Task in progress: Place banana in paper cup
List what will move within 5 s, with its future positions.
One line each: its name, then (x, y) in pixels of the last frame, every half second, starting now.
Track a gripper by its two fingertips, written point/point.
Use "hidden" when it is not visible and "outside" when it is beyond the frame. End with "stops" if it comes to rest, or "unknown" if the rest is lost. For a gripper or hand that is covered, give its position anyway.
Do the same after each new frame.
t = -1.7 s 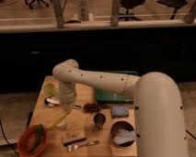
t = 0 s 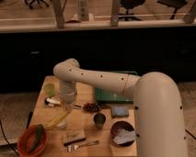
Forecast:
robot's right gripper: (71, 116)/(64, 113) (76, 117)/(58, 110) (78, 116)/(58, 109) stops

